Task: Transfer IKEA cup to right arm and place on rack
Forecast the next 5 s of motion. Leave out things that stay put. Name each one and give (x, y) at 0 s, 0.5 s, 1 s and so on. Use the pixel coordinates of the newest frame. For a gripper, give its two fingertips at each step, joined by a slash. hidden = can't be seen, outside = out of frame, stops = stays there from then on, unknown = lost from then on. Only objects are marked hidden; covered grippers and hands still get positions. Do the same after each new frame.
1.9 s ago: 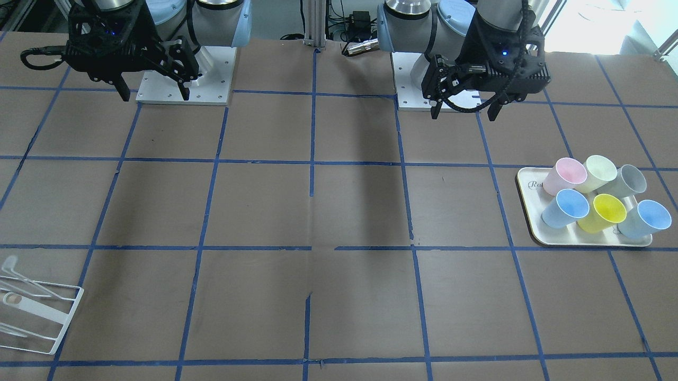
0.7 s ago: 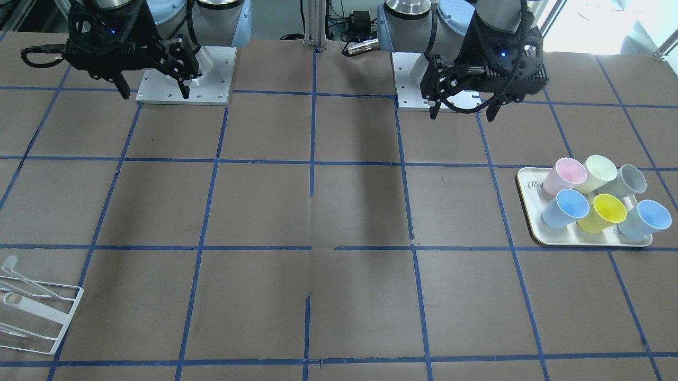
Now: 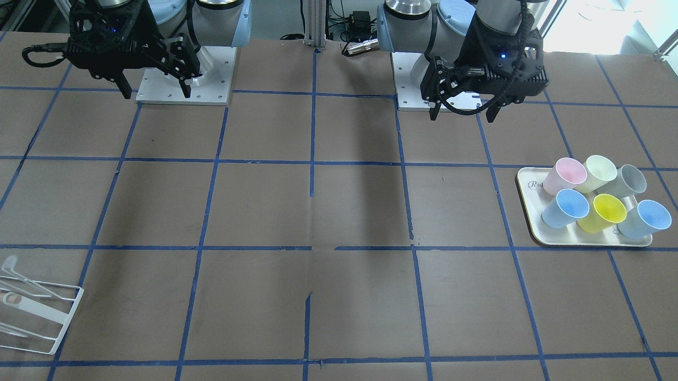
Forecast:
robot's left gripper: (486, 120)/(435, 118) (492, 122)/(441, 119) (555, 141)/(506, 130) (610, 182)/(567, 163) (621, 222)/(582, 199) (615, 231)/(580, 207) (602, 235)/(570, 210) (596, 232)/(564, 207) (595, 229)/(566, 206) (588, 227)/(565, 209) (579, 220)/(575, 217)
robot's right gripper: (186, 95)/(133, 95) (185, 93)/(131, 94) (200, 95)/(149, 99) (242, 108)/(197, 124) (276, 88)/(239, 118) (295, 74)/(270, 113) (293, 68)/(285, 108) (294, 64)/(292, 97) (297, 57)/(297, 88) (303, 53)/(301, 88) (301, 55)/(304, 91)

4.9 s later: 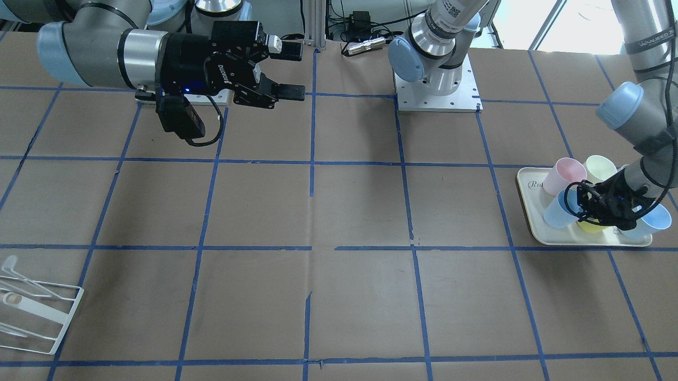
light blue plastic cup: (565, 207) (539, 189) (514, 171) (482, 138) (444, 105) (405, 91) (382, 79) (372, 71) (362, 62) stops
robot's left gripper: (580, 222)/(572, 216) (582, 219)/(581, 218) (541, 205)/(540, 204) (489, 142)/(489, 141) (425, 121)/(425, 120) (395, 105)/(395, 103) (385, 97)/(386, 95) (370, 89)/(370, 88) (368, 82)/(368, 81) stops
robot's right gripper: (301, 54)/(304, 91) (301, 49)/(305, 89) (303, 48)/(306, 88) (309, 48)/(314, 88) (310, 54)/(315, 93) (320, 65)/(322, 98) (322, 83)/(323, 110) (330, 96)/(328, 116) (333, 93)/(330, 109) (334, 78)/(331, 94) (338, 65)/(334, 81)

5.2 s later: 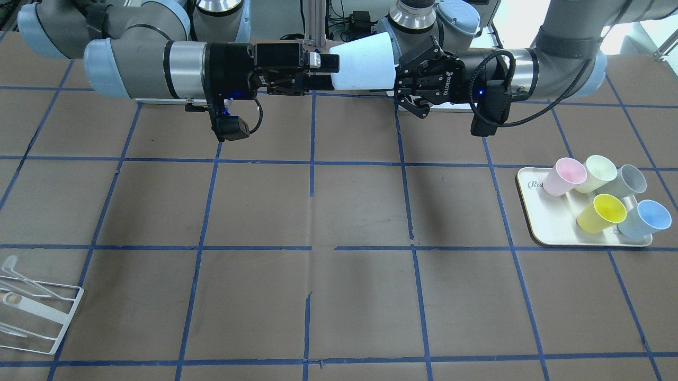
light blue plastic cup: (362, 62) (362, 65) (362, 68) (357, 67) (346, 65) (330, 78) (310, 101) (291, 124) (253, 146) (204, 167) (150, 186)
robot's left gripper: (367, 82)/(367, 81) (367, 82)/(367, 79) (369, 88)/(369, 69) (374, 85)/(375, 63) (400, 69)/(402, 45) (419, 66)/(421, 43) (462, 67)/(463, 46) (464, 103)/(454, 89) (460, 137)/(439, 131) (465, 139)/(436, 140) (488, 134)/(440, 138)
robot's right gripper: (344, 61)/(339, 77) (352, 60)/(346, 72) (353, 61)/(348, 71) (348, 61)/(344, 71) (334, 64)/(333, 73) (316, 67)/(317, 77) (284, 87)/(288, 100) (274, 124)/(269, 135) (266, 145)/(248, 154) (219, 163)/(191, 165) (147, 171)/(114, 168)

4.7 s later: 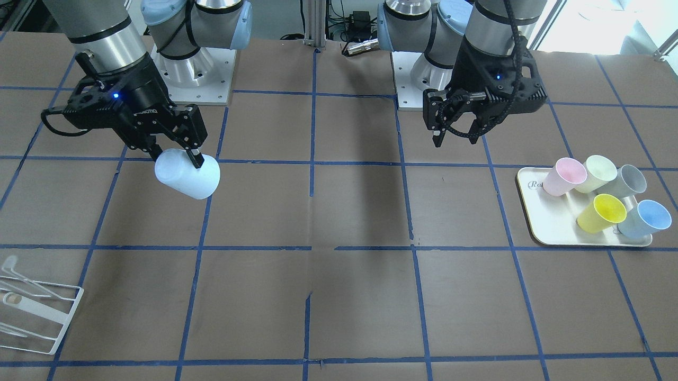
light blue plastic cup: (188, 174) (132, 191) (76, 209) (20, 227) (11, 241) (3, 254) (5, 260) (7, 265) (9, 270) (11, 273) (14, 275)
robot's left gripper: (469, 141)/(438, 143) (492, 132)/(442, 134) (488, 128)/(437, 124) (488, 120)/(437, 116) stops
robot's right gripper: (199, 164)/(169, 165) (117, 174)/(84, 169) (46, 183)/(15, 172) (18, 221)/outside (4, 238)/outside outside (1, 255)/outside (5, 259)/outside (6, 270)/outside (10, 272)/outside (13, 272)/outside

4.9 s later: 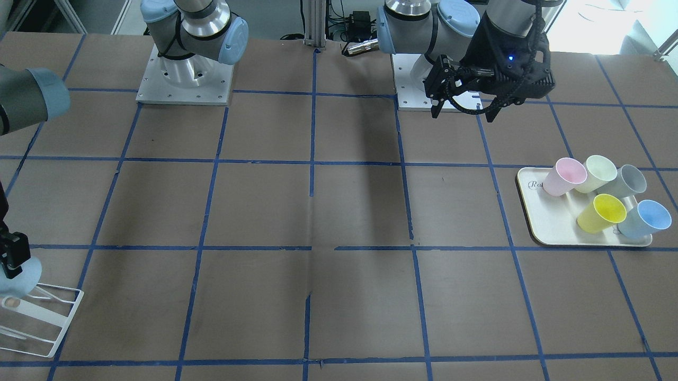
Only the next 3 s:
robot's left gripper: (485, 120)/(436, 115) (486, 120)/(436, 116) (486, 120)/(436, 116) (488, 119)/(438, 115) (500, 118)/(448, 115) (514, 128)/(460, 127) (508, 129)/(455, 128)
robot's right gripper: (13, 272)/outside (18, 272)/outside (21, 255)/outside (60, 181)/(17, 164) (116, 132)/(69, 120) (172, 107)/(121, 102) (185, 87)/(134, 85)

